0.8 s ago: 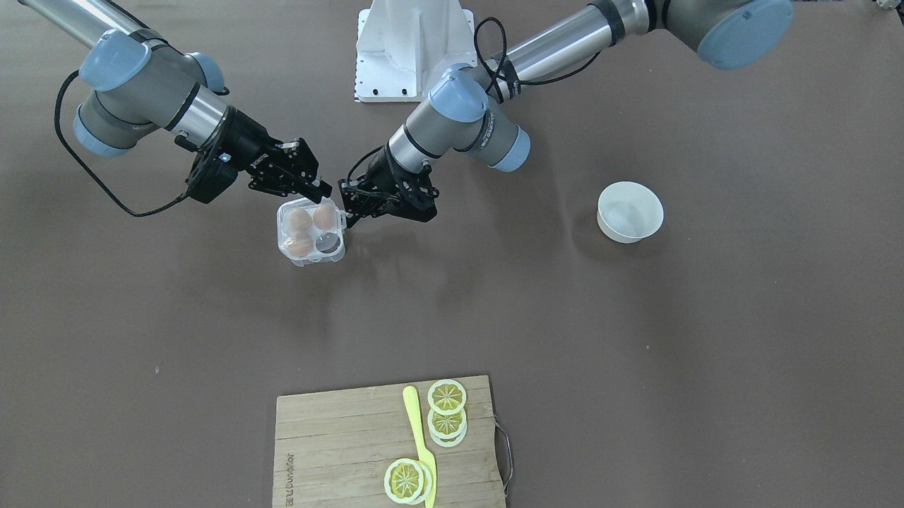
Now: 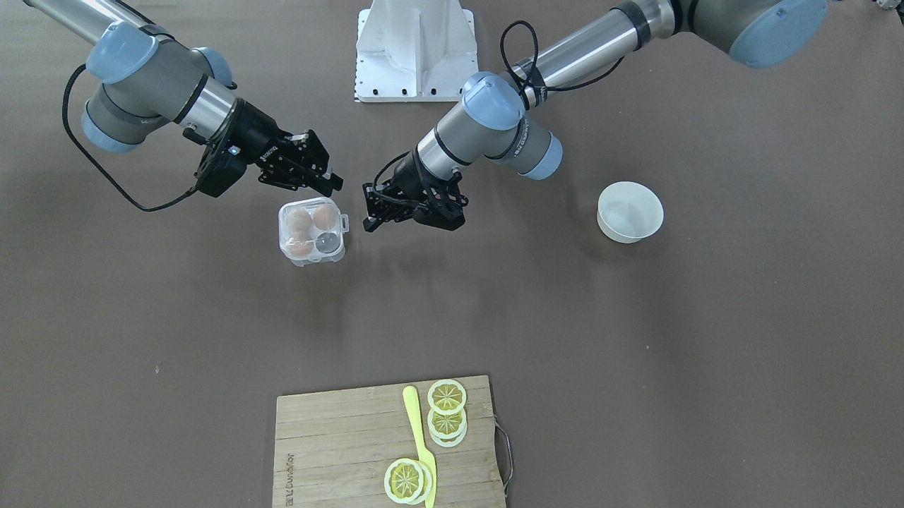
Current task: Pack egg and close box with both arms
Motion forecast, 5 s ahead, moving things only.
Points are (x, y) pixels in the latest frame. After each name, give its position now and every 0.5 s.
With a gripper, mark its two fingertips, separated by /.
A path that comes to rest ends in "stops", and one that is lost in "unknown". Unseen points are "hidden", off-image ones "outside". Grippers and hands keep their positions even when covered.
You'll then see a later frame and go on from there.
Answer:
robot's left gripper: (366, 230)/(366, 230) (400, 238)/(391, 236) (468, 256)/(429, 251) (560, 248)/(510, 241) (736, 233)/(676, 221) outside/(848, 212) outside outside outside outside outside
robot's right gripper: (341, 189)/(332, 195) (356, 166)/(324, 181) (316, 187)/(272, 194) (186, 240)/(128, 240) (17, 256)/outside outside outside outside stops

